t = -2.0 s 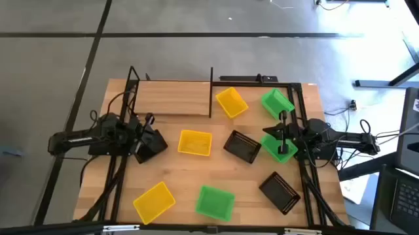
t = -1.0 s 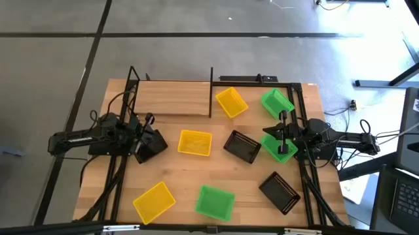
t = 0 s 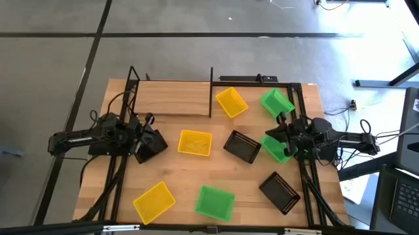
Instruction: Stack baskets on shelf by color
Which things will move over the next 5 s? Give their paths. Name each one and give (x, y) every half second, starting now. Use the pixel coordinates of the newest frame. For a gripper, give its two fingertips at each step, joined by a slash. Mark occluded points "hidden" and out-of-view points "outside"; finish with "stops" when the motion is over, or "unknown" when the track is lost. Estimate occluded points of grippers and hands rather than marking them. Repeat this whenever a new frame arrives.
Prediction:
black plastic basket: (242, 147) (242, 147) (242, 147) (242, 147) (242, 147) (242, 147) (242, 147) (243, 144) (242, 135) (223, 105) (200, 78)
robot's left gripper: (161, 138)/(161, 138) (161, 138)/(161, 138) (161, 138)/(161, 138) (163, 133)/(163, 133) (163, 131)/(163, 131) (160, 130)/(160, 130) (159, 129)/(159, 129) (163, 128)/(163, 128) (161, 128)/(161, 128) (161, 126)/(161, 126) (161, 125)/(161, 125)
robot's right gripper: (266, 133)/(266, 133) (275, 109)/(275, 109) (262, 108)/(262, 108) (249, 129)/(249, 129) (243, 133)/(245, 130) (241, 134)/(243, 131) (241, 138)/(244, 134) (242, 135)/(243, 135) (242, 124)/(242, 124) (228, 93)/(228, 93) (206, 65)/(206, 65)

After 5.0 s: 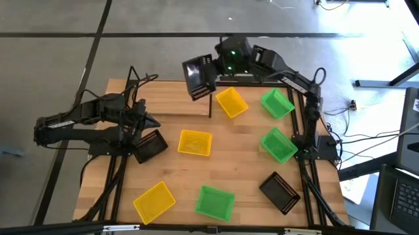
black plastic basket: (200, 78) (191, 82) (194, 90) (194, 93) stops
robot's left gripper: (161, 125)/(161, 125) (161, 125)/(161, 125) (161, 125)/(161, 125) (161, 125)/(161, 125) (161, 125)/(161, 125) (161, 118)/(161, 118) (166, 101)/(168, 104) (178, 103)/(178, 107) (182, 90)/(183, 94) (180, 82)/(181, 85) (182, 81)/(183, 85)
robot's right gripper: (206, 65)/(206, 65) (196, 74)/(196, 74) (201, 81)/(201, 81) (201, 84)/(201, 84) (202, 88)/(202, 88) (202, 87)/(202, 87) (202, 84)/(202, 84) (199, 84)/(199, 84) stops

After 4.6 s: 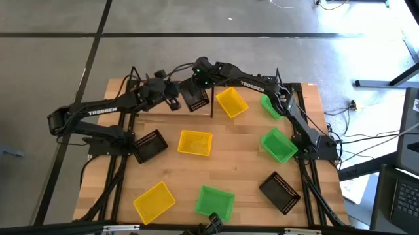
black plastic basket: (194, 95) (193, 95) (192, 97) (189, 100) (188, 103) (188, 105) (192, 104) (195, 100) (195, 97) stops
robot's left gripper: (180, 81)/(181, 84) (182, 82)/(183, 85) (182, 83)/(182, 83) (179, 88)/(179, 88) (178, 89)/(178, 89) (182, 89)/(182, 89) (187, 90)/(187, 90) (190, 85)/(190, 85) (191, 80)/(191, 82) (189, 76)/(189, 78) (177, 95)/(178, 97)
robot's right gripper: (199, 84)/(199, 84) (198, 86)/(198, 86) (196, 88)/(197, 88) (194, 90)/(196, 88) (196, 81)/(199, 78) (196, 78)/(198, 74) (194, 91)/(195, 87) (194, 93)/(196, 89) (195, 93)/(196, 89) (202, 93)/(203, 89) (214, 86)/(215, 82)

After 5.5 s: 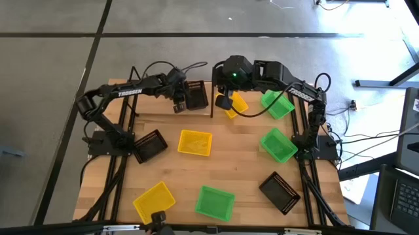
robot's left gripper: (184, 95)/(185, 98) (183, 88)/(184, 91) (179, 94)/(180, 97) (176, 108)/(177, 112) (170, 122)/(170, 125) stops
robot's right gripper: (214, 85)/(216, 81) (215, 86)/(216, 81) (221, 100)/(221, 95) (222, 119)/(220, 116) (211, 144)/(209, 140) (202, 151)/(201, 147) (206, 154)/(206, 150) (212, 152)/(210, 149) (212, 147)/(210, 144) stops

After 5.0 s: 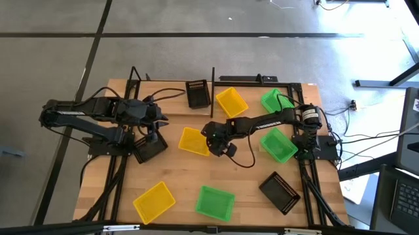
yellow plastic basket: (196, 142) (188, 128) (181, 114) (175, 103) stops
robot's left gripper: (169, 120)/(169, 123) (169, 120)/(169, 123) (168, 114)/(168, 117) (164, 106)/(165, 110) stops
robot's right gripper: (211, 147)/(209, 145) (206, 145)/(206, 145) (191, 134)/(191, 134) (183, 114)/(183, 114) (181, 115)/(181, 115) (182, 114)/(182, 114) (182, 116)/(182, 114) (178, 117)/(177, 115) (176, 134)/(176, 132) (179, 127)/(179, 125) (181, 117)/(181, 115)

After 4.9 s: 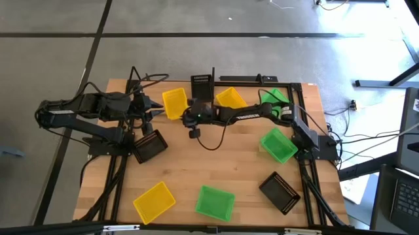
yellow plastic basket: (175, 104) (175, 100) (175, 100) (175, 100) (175, 100) (175, 100) (175, 101) (175, 99) (175, 99) (175, 97) (175, 92)
robot's left gripper: (164, 107)/(165, 110) (164, 107)/(165, 110) (164, 98)/(165, 101) (186, 91)/(188, 94) (176, 97)/(177, 99) (171, 97)/(173, 98) (171, 91)/(172, 93) (171, 84)/(173, 86) (173, 88)/(175, 90) (173, 89)/(174, 91) (176, 80)/(177, 82)
robot's right gripper: (181, 118)/(181, 116) (178, 112)/(178, 110) (185, 96)/(185, 94) (203, 82)/(203, 80) (226, 75)/(227, 73) stops

